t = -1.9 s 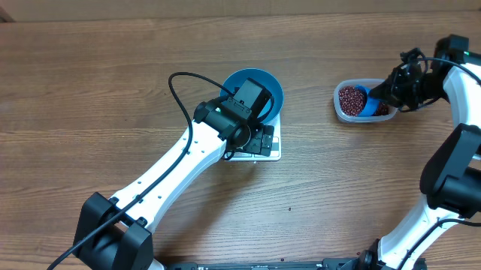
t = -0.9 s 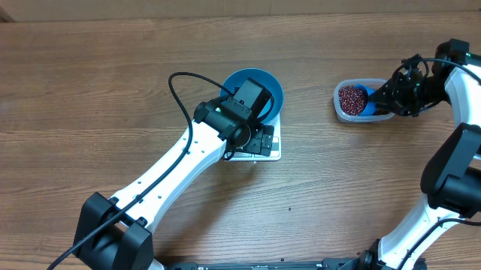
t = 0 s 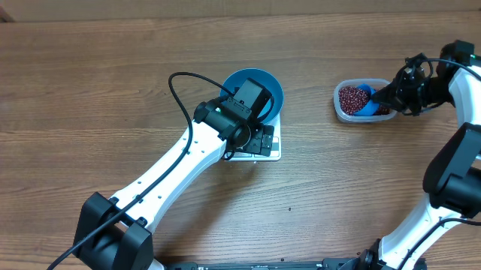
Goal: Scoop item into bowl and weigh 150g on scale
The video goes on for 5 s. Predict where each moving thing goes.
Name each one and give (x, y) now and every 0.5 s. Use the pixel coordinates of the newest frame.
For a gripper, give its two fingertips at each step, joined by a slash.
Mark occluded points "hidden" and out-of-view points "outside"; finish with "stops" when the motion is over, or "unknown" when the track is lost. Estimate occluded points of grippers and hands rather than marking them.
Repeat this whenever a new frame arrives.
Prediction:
blue measuring scoop: (368, 100) (373, 98) (375, 94) (378, 89) (378, 85) (363, 60) (314, 60) (270, 76) (265, 79) stops
robot's right gripper: (373, 99)/(373, 99) (385, 98)/(385, 98) (392, 97)/(392, 97) (394, 91)/(394, 91) (395, 86)/(395, 86) (391, 60)/(391, 60) (319, 61)/(319, 61) (276, 75)/(276, 75) (274, 74)/(274, 74) (267, 77)/(267, 77) (271, 77)/(271, 77)

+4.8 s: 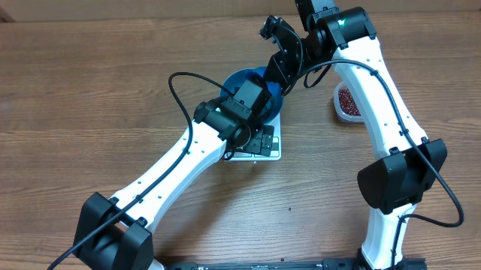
blue measuring scoop: (265, 83) (267, 82) (268, 77) (268, 76) (268, 76) (268, 76) (268, 76) (269, 76) (270, 70) stops
robot's right gripper: (268, 77)/(268, 77) (272, 77)/(272, 77) (271, 71)/(271, 71) (272, 71)/(272, 71) (272, 70)/(272, 70) (272, 72)/(272, 72) (271, 71)/(271, 71) (273, 71)/(273, 71) (274, 66)/(274, 66) (276, 64)/(276, 64) (269, 71)/(269, 71)

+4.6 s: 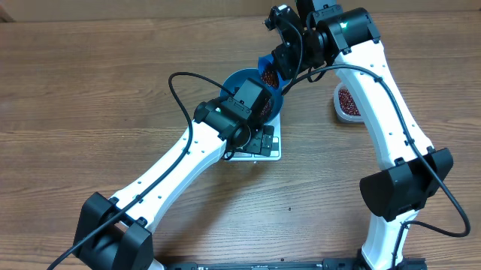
blue measuring scoop: (273, 70) (271, 75) (270, 79) (270, 81) (271, 81) (270, 82) (269, 82) (270, 80) (277, 75) (344, 76) (391, 81)
robot's right gripper: (277, 65)/(277, 65) (266, 74)/(266, 74) (272, 73)/(272, 73) (266, 77)/(266, 77) (266, 76)/(266, 76) (264, 76)/(264, 76) (264, 77)/(264, 77) (266, 74)/(266, 74) (279, 67)/(279, 67) (351, 63)/(351, 63) (401, 72)/(401, 72)

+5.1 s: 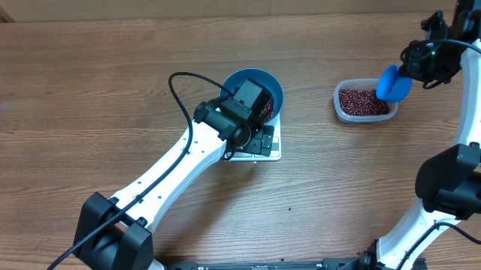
blue measuring scoop: (395, 83) (382, 96) (365, 100) (365, 98) (367, 96) (363, 90) (337, 85) (298, 85) (274, 85) (270, 85) (268, 86)
robot's right gripper: (400, 73)/(400, 73) (382, 82)/(382, 82) (357, 86)/(357, 86) (363, 86)/(363, 86) (381, 82)/(381, 82) (377, 83)/(377, 83) (358, 65)/(358, 65) (296, 63)/(296, 63) (266, 70)/(266, 70) (268, 68)/(268, 68) (260, 72)/(260, 72)

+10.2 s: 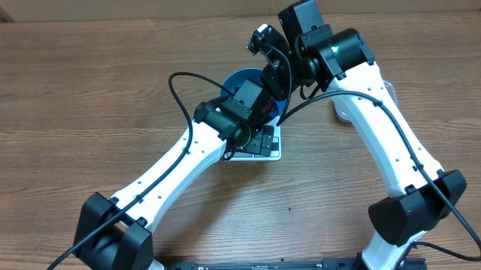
blue measuring scoop: (269, 97) (268, 91) (264, 86) (257, 82) (255, 84) (253, 83) (292, 66) (360, 65) (369, 86) (368, 90) (371, 90)
robot's right gripper: (266, 82)/(266, 82) (263, 73)/(263, 73) (261, 70)/(261, 70) (253, 66)/(253, 66) (255, 57)/(255, 57) (253, 57)/(253, 57) (298, 48)/(298, 48) (372, 47)/(372, 47) (375, 68)/(375, 68) (375, 72)/(375, 72) (375, 72)/(375, 72)

